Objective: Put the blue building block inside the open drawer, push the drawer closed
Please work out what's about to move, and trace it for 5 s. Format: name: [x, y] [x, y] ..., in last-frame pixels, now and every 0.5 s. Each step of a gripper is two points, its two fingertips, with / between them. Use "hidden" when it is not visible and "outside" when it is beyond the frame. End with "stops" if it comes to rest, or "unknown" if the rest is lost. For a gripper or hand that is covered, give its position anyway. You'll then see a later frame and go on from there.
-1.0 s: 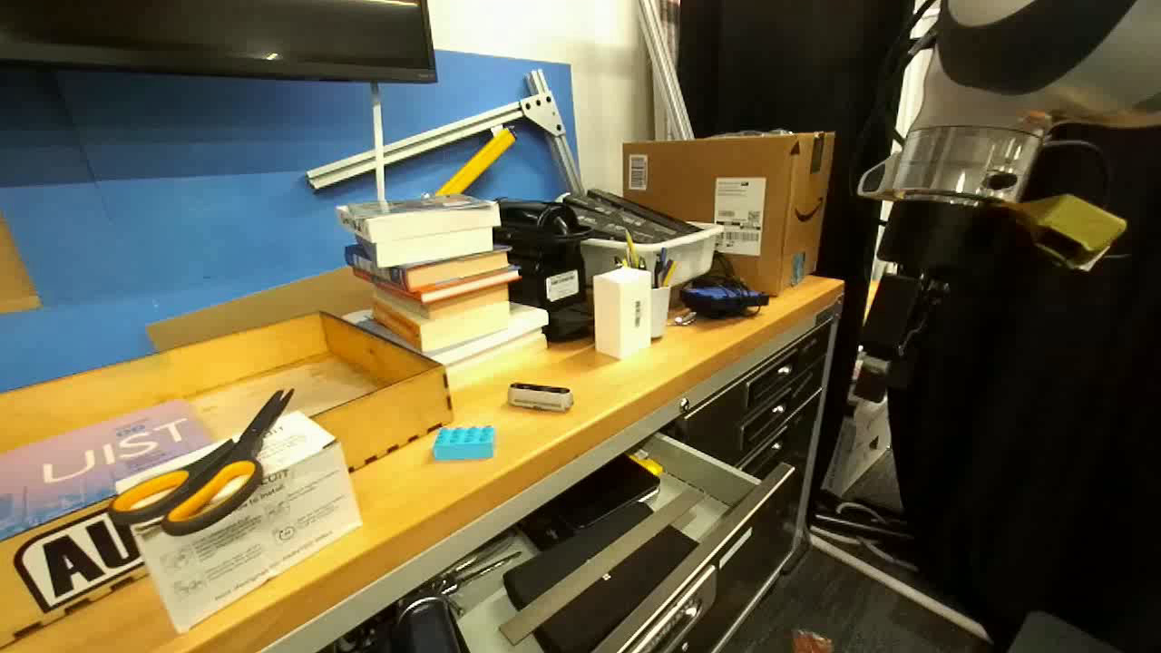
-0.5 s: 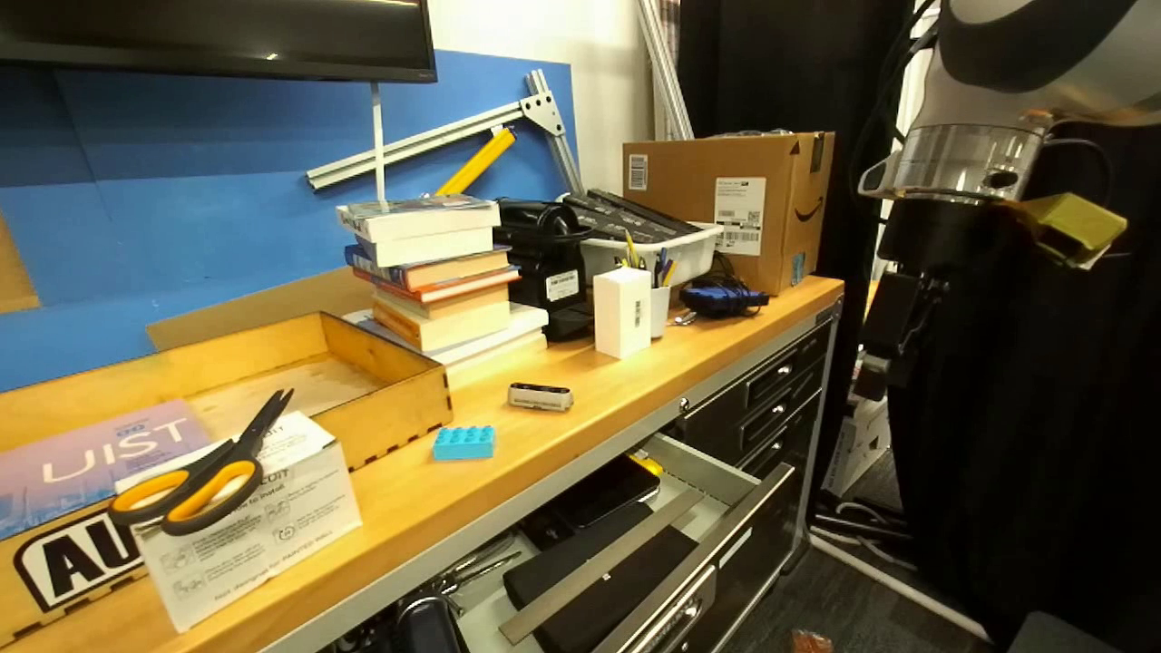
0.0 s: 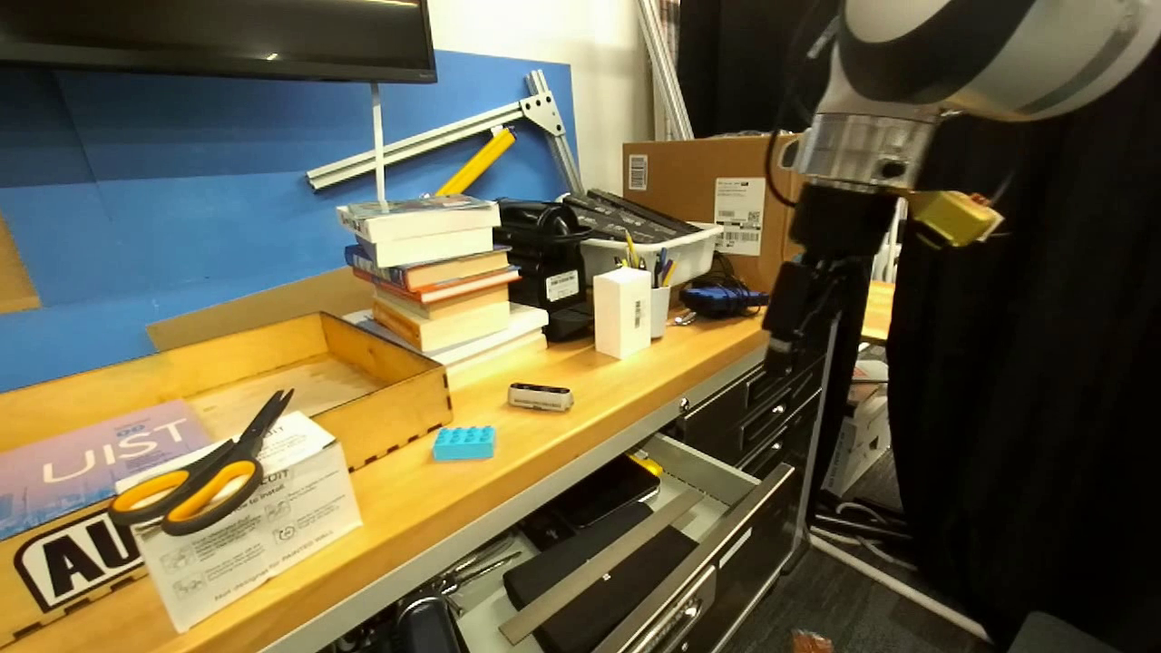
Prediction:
blue building block: [464, 443] [464, 443] [464, 443] [465, 443] [474, 444] [533, 436] [637, 497] [627, 558] [620, 566] [618, 564] [587, 541]
black metal tool drawer: [584, 573] [584, 573] [584, 573] [584, 573] [584, 573] [584, 573] [584, 573] [584, 573] [584, 573] [582, 573] [549, 569]
gripper: [807, 351]/[775, 374] [633, 385]/[597, 425] [539, 416]/[499, 462] [489, 417]/[447, 463] [466, 440]/[445, 463] [531, 426]/[518, 444] [631, 491]/[619, 511] [622, 548]/[605, 572] [654, 510]/[616, 557] [766, 499]/[730, 551] [760, 535]/[719, 584]

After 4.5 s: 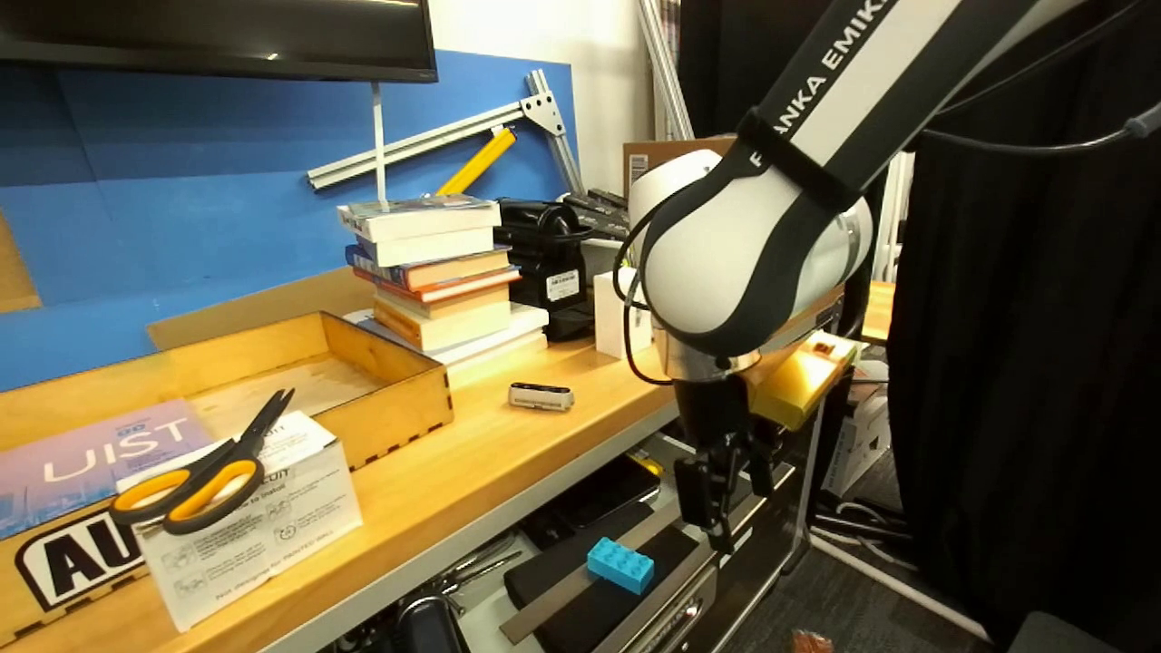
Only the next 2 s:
blue building block: [620, 566] [589, 543] [558, 520] hidden hidden
black metal tool drawer: [584, 573] [551, 569] [519, 565] [483, 551] [475, 548]
gripper: [763, 497]/[726, 549] [762, 534]/[721, 583] [700, 516]/[647, 551] [640, 492]/[583, 520] [638, 493]/[582, 522]

